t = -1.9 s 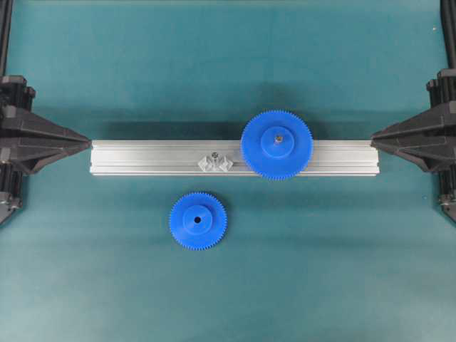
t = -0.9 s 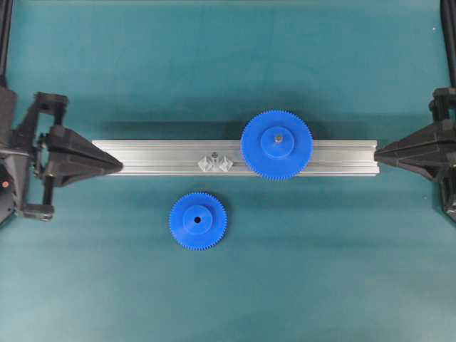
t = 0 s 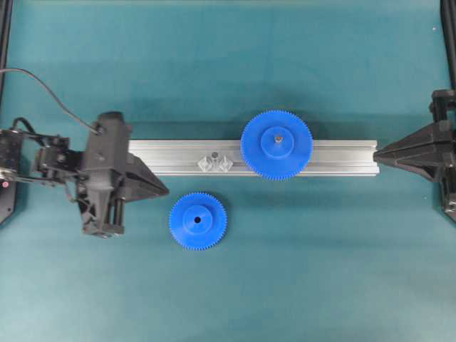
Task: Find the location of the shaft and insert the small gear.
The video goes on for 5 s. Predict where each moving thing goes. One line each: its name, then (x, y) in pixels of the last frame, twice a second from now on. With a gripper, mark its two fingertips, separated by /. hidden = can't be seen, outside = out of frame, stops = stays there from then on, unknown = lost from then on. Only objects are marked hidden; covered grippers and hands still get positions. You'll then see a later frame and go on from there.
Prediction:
left gripper: (169, 190)/(169, 194) (178, 198)/(178, 202) (188, 199)/(187, 215) (198, 198)/(196, 230) (199, 197)/(197, 236) (200, 197)/(198, 239) (201, 198)/(199, 240) (201, 198)/(199, 241) (200, 199)/(198, 241) (199, 205)/(197, 236) (199, 206)/(197, 235)

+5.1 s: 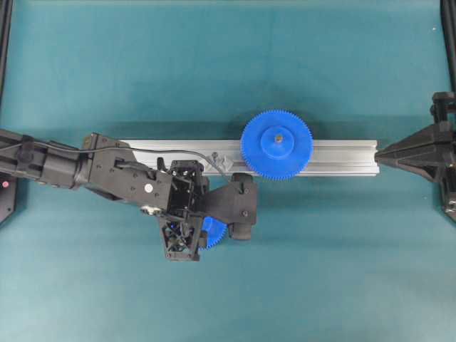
small blue gear: (198, 221) (197, 220) (198, 216) (202, 202) (208, 183) (213, 167) (216, 163) (219, 159) (217, 157) stops
left gripper: (199, 207)/(197, 235) (198, 206)/(196, 235) (199, 201)/(197, 230) (203, 187)/(201, 216) (208, 167)/(207, 196) (213, 150)/(212, 180) (216, 146)/(216, 176) (219, 142)/(219, 172) (217, 140)/(217, 170) stops

